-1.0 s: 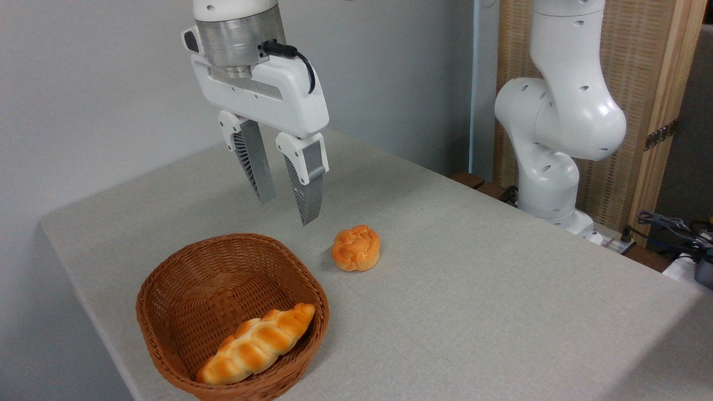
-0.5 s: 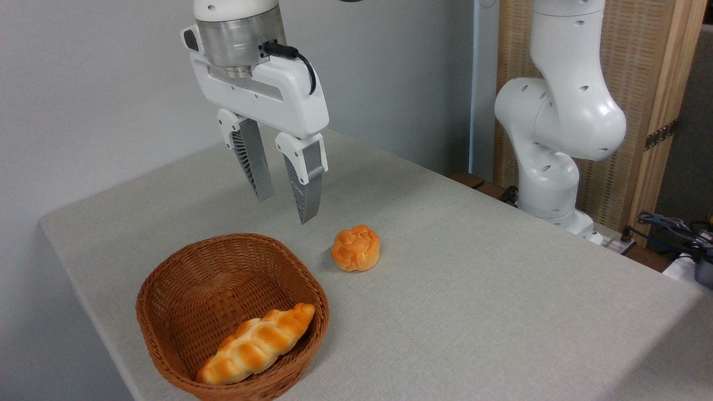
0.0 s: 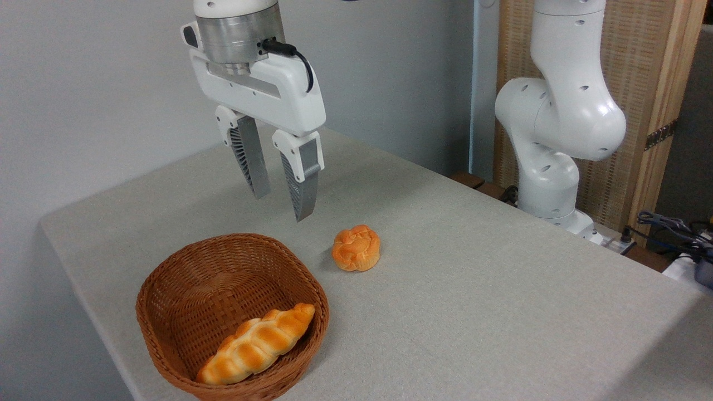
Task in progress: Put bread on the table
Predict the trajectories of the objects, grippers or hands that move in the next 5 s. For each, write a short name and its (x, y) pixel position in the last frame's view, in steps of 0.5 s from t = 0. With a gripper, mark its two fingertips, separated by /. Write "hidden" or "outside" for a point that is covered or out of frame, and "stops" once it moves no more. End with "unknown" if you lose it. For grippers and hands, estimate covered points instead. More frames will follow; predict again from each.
long braided bread loaf: (256, 346) (256, 346) (256, 346) (256, 346) (256, 346) (256, 346) (256, 347) (260, 340) (279, 300) (298, 261) (385, 250)
white gripper with grey fingers: (262, 196)/(303, 218) (239, 205)/(274, 231) (260, 234)/(299, 262) (247, 271)/(283, 303) (255, 304)/(285, 338) (258, 321)/(286, 358) (259, 325)/(285, 358) (265, 322)/(284, 343) (283, 278)/(305, 301) (301, 235)/(327, 258) (383, 225)/(408, 248)

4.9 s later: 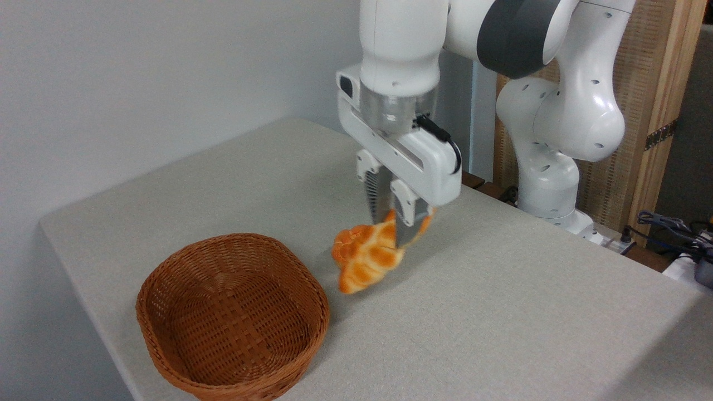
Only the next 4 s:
long braided bread loaf: (381, 248) (399, 256) (409, 260) (418, 265) (426, 271) (433, 275) stops
white gripper with grey fingers: (380, 224)/(404, 246) (397, 232)/(422, 256) (404, 237)/(429, 262) (359, 224)/(391, 249) (314, 210)/(353, 237) (278, 199)/(322, 227) (278, 197)/(321, 223) (278, 196)/(320, 219) (277, 195)/(320, 217)

